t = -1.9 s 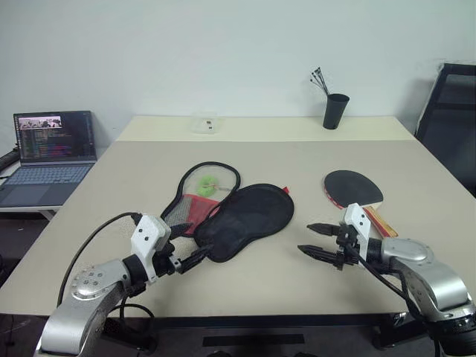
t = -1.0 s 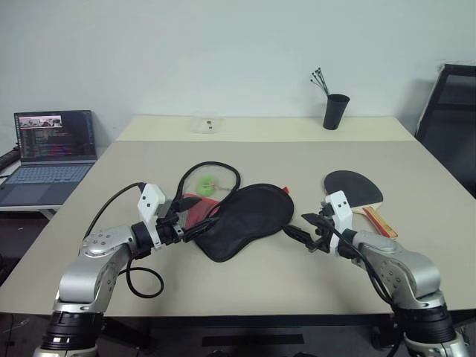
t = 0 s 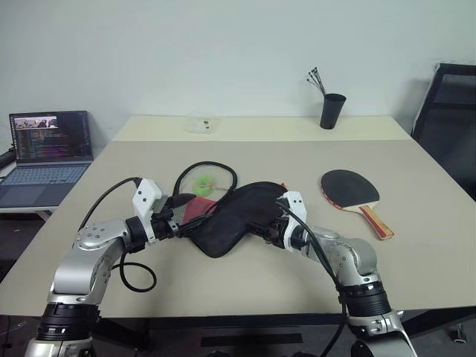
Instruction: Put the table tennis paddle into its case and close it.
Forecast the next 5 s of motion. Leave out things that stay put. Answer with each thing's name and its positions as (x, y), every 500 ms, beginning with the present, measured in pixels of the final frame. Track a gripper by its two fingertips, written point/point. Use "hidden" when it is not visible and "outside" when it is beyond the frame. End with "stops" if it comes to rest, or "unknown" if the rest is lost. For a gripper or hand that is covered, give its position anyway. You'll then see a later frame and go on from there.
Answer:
black and red paddle case: (224, 210) (234, 207) (243, 204) (250, 201) stops
table tennis paddle: (355, 196) (353, 196) (351, 195) (350, 195) (350, 195) (353, 195) (349, 194) (349, 194) (356, 190) (283, 181) (280, 191)
green zipper charm: (204, 186) (210, 187) (215, 187) stops
left gripper: (196, 196)/(213, 216) (203, 196)/(219, 217) (210, 197)/(226, 219) (215, 197)/(230, 219) (218, 194)/(233, 218) (225, 190)/(241, 214) (242, 181)/(255, 205) (240, 181)/(254, 206) (227, 189)/(241, 214) stops
right gripper: (262, 224)/(248, 225) (276, 213)/(266, 215) (290, 203)/(285, 206) (302, 195)/(299, 199) (307, 189)/(303, 193) (327, 172)/(318, 176) (376, 203)/(353, 207) (370, 205)/(347, 212) (365, 207)/(358, 209) (291, 201)/(285, 204) (284, 208)/(278, 210)

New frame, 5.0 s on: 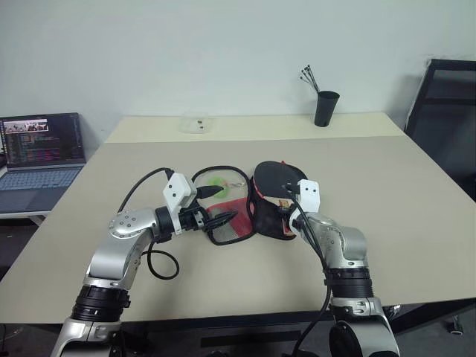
black and red paddle case: (251, 202) (250, 202) (249, 202) (248, 202) (248, 202) (248, 202) (248, 202) (259, 198) (278, 197) stops
left gripper: (224, 188)/(238, 213) (223, 190)/(238, 214) (223, 191)/(237, 215) (220, 190)/(235, 214) (213, 190)/(229, 213) (174, 199)/(192, 215) (181, 213)/(186, 213) (223, 191)/(226, 193) (275, 173)/(279, 175) (257, 171)/(261, 173) (225, 174)/(229, 176)
right gripper: (284, 208)/(278, 210) (284, 207)/(271, 210) (285, 206)/(265, 209) (286, 202)/(265, 210) (293, 190)/(271, 210) (286, 194)/(271, 216) (296, 182)/(281, 206) (301, 181)/(284, 204) (318, 184)/(297, 203) (319, 189)/(297, 202) (308, 193)/(287, 202)

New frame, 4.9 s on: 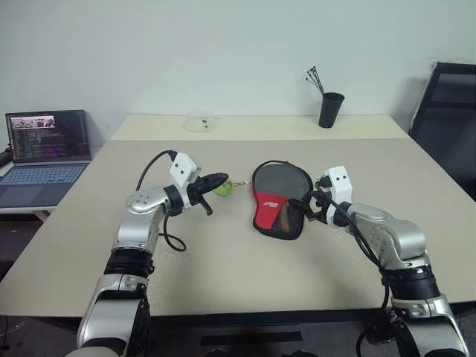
black and red paddle case: (282, 199) (280, 199) (277, 199) (271, 198) (264, 210) (269, 228) (274, 235) (270, 237) stops
table tennis paddle: (283, 193) (280, 193) (278, 193) (272, 193) (265, 205) (270, 220) (275, 226) (271, 227) stops
green zipper charm: (222, 187) (220, 187) (219, 187) (214, 187) (212, 188) (217, 193) (220, 197) stops
left gripper: (225, 175)/(229, 176) (225, 173)/(228, 174) (224, 172)/(227, 174) (214, 182)/(218, 184) (211, 204)/(214, 206) (217, 215)/(220, 217) (219, 216)/(222, 218) (219, 215)/(222, 217) (218, 213)/(221, 215) (205, 201)/(210, 206) (193, 185)/(210, 195)
right gripper: (309, 193)/(288, 201) (303, 192)/(285, 206) (297, 195)/(283, 206) (286, 201)/(279, 209) (277, 217)/(273, 222) (284, 233)/(281, 237) (291, 240)/(287, 244) (285, 243)/(281, 247) (292, 243)/(280, 252) (278, 223)/(261, 241) (260, 210)/(242, 230)

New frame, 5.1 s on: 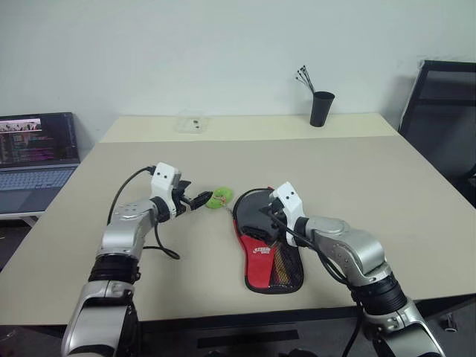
green zipper charm: (218, 198) (219, 197) (223, 191) (228, 185) (237, 180) (262, 177) (287, 175) (306, 179) (300, 189) (298, 197) (300, 201)
left gripper: (192, 182)/(213, 193) (208, 195)/(228, 204) (215, 191)/(229, 198) (223, 187)/(230, 192) (233, 182)/(237, 186) (258, 179)/(262, 183) (283, 175)/(287, 179) (302, 176)/(305, 182) (297, 180)/(293, 195) (259, 184)/(264, 203) (224, 183)/(240, 201)
right gripper: (259, 210)/(241, 229) (257, 210)/(239, 230) (259, 214)/(242, 230) (261, 217)/(246, 230) (262, 221)/(247, 231) (260, 226)/(245, 237) (258, 232)/(243, 243) (255, 235)/(239, 246) (251, 232)/(234, 247) (270, 218)/(252, 235) (294, 212)/(274, 224)

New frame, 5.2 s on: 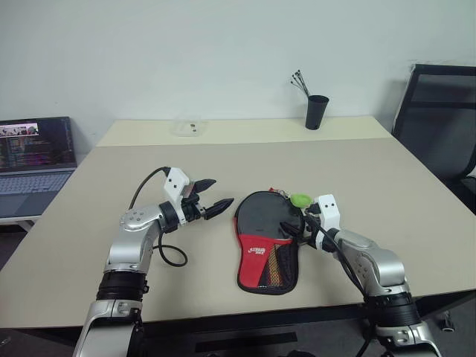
green zipper charm: (300, 201) (300, 201) (300, 201) (300, 201) (297, 200) (296, 199) (296, 196) (297, 193) (306, 202) (319, 220) (322, 257)
left gripper: (217, 181)/(234, 199) (223, 183)/(240, 202) (231, 186)/(246, 206) (238, 189)/(253, 209) (252, 197)/(266, 216) (262, 204)/(274, 223) (266, 205)/(278, 225) (273, 206)/(285, 228) (273, 208)/(286, 231) (277, 211)/(288, 234) (280, 212)/(291, 235)
right gripper: (301, 213)/(280, 223) (303, 214)/(283, 224) (305, 216)/(288, 227) (306, 218)/(293, 231) (306, 205)/(293, 218) (299, 193)/(286, 206) (297, 193)/(291, 203) (298, 192)/(295, 198) (310, 202)/(307, 207) (322, 220)/(318, 225) (323, 257)/(318, 264)

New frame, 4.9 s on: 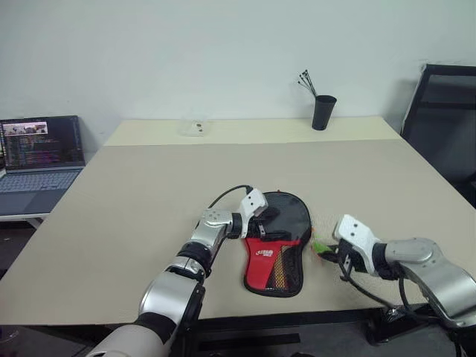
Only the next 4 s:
black and red paddle case: (276, 242) (277, 244) (277, 244) (277, 244) (275, 244) (273, 244) (270, 243) (267, 243) (261, 245)
table tennis paddle: (278, 232) (279, 233) (279, 233) (279, 233) (277, 233) (275, 232) (271, 232) (269, 232) (262, 234)
green zipper charm: (322, 248) (321, 292) (314, 330) (295, 332) (297, 330) (302, 330) (305, 329) (301, 330) (303, 332)
left gripper: (280, 211)/(291, 234) (283, 213)/(294, 236) (284, 213)/(296, 237) (286, 213)/(297, 237) (287, 214)/(299, 238) (251, 209)/(265, 231) (222, 205)/(237, 225) (220, 207)/(236, 228) (221, 209)/(238, 230)
right gripper: (324, 248)/(318, 254) (322, 293)/(316, 301) (316, 332)/(309, 343) (301, 319)/(303, 354) (303, 254)/(296, 291) (306, 224)/(292, 246) (307, 203)/(289, 213) (295, 205)/(289, 210) (282, 202)/(277, 207)

